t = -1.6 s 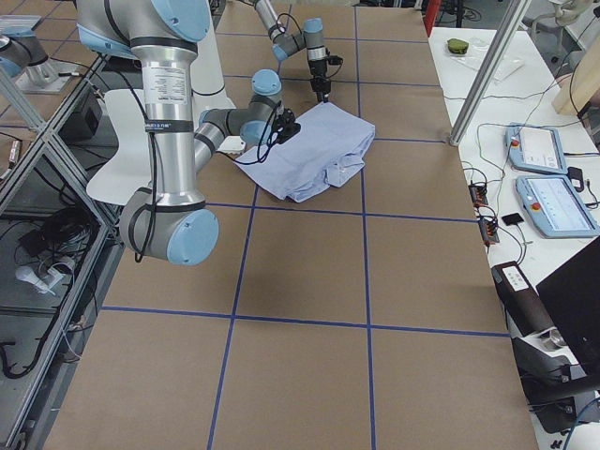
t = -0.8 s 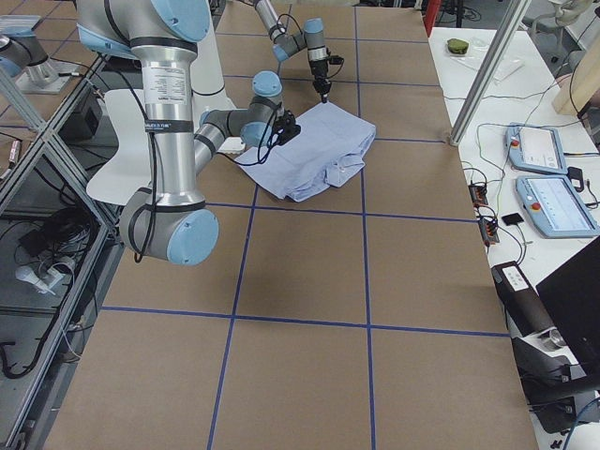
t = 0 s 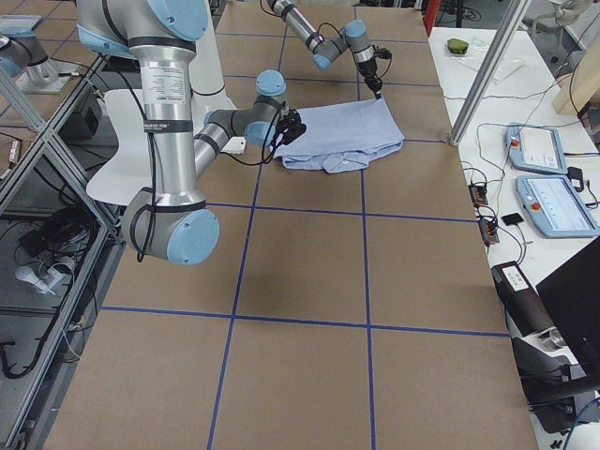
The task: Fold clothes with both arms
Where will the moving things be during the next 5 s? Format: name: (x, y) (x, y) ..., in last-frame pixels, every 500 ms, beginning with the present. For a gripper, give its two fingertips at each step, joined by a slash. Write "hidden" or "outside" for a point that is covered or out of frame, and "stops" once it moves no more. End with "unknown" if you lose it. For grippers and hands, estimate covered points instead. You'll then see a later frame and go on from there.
robot's left gripper: (378, 100)/(378, 100) (395, 98)/(397, 99) (389, 86)/(393, 88) (385, 82)/(389, 83) stops
robot's right gripper: (293, 132)/(274, 146) (299, 130)/(280, 144) (304, 131)/(288, 146) (294, 137)/(278, 152) (299, 137)/(283, 152) (300, 139)/(284, 153) (299, 140)/(285, 153) (298, 142)/(286, 153) (298, 143)/(285, 154) (296, 144)/(285, 154) (292, 148)/(291, 149)

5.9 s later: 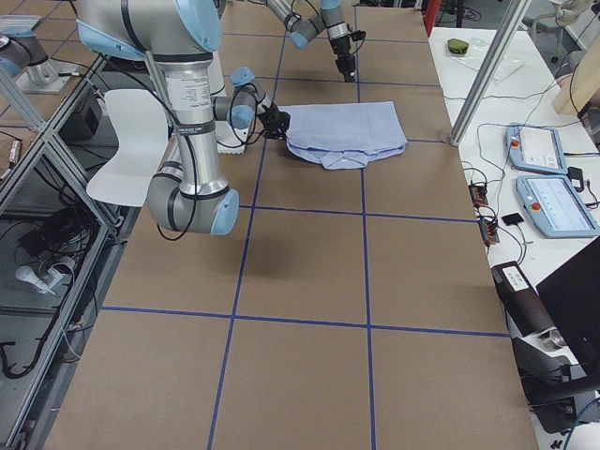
light blue shirt: (342, 134) (342, 134) (342, 134) (342, 134) (342, 134) (342, 134) (342, 134) (340, 133) (334, 131) (325, 127) (330, 129)
robot's left gripper: (349, 83)/(354, 83) (299, 94)/(305, 94) (279, 104)/(284, 104) (273, 107)/(279, 108) (273, 108)/(277, 109) (273, 109)/(276, 110) (273, 110)/(275, 110) (273, 109)/(273, 109) (268, 85)/(268, 85) (281, 63)/(281, 63) (318, 67)/(319, 67)
robot's right gripper: (287, 140)/(286, 140) (286, 140)/(286, 141) (286, 140)/(286, 140) (286, 140)/(286, 140) (286, 139)/(286, 140) (286, 139)/(286, 139) (286, 139)/(286, 139) (286, 139)/(286, 139) (278, 131)/(278, 132) (287, 114)/(286, 114) (322, 118)/(321, 118)

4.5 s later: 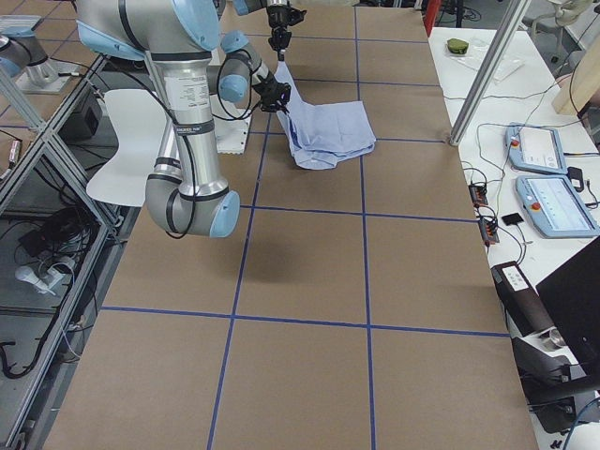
light blue shirt: (324, 127) (330, 129) (335, 132) (340, 134) (344, 133) (347, 132) stops
robot's left gripper: (282, 63)/(282, 63) (319, 67)/(319, 67) (341, 78)/(341, 78) (355, 87)/(355, 87) (365, 92)/(365, 92) (369, 94)/(371, 94) (373, 85)/(382, 86) (375, 69)/(378, 72) (372, 43)/(370, 47) (363, 25)/(356, 30) (363, 15)/(355, 23)
robot's right gripper: (288, 114)/(287, 114) (323, 118)/(322, 118) (347, 128)/(347, 128) (365, 134)/(365, 134) (374, 135)/(373, 135) (386, 133)/(380, 138) (404, 128)/(389, 141) (407, 157)/(395, 173) (406, 196)/(401, 218) (396, 231)/(399, 257) (384, 243)/(387, 272)

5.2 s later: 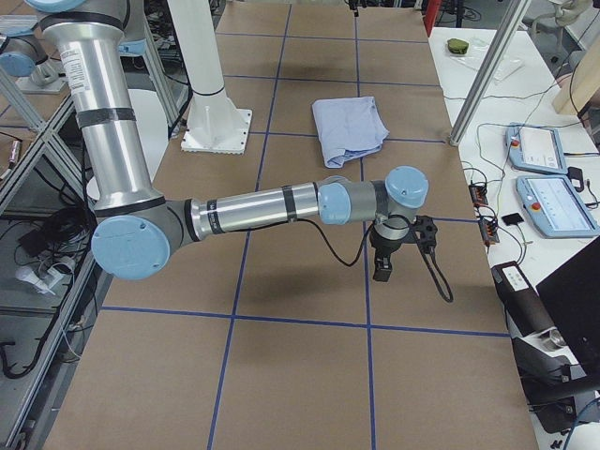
robot's left gripper: (364, 9)/(357, 18) outside/(355, 8) outside/(351, 6) outside/(351, 4) outside/(352, 4) outside/(352, 3) outside/(352, 3) outside/(351, 5) outside/(351, 7) outside/(353, 1) outside/(354, 0)
robot's right gripper: (374, 248)/(375, 278) (358, 257)/(357, 287) (358, 255)/(358, 285) (357, 257)/(357, 286) (356, 250)/(355, 279) (356, 250)/(355, 279) (358, 253)/(357, 283) (361, 255)/(361, 285) (359, 257)/(358, 286) stops

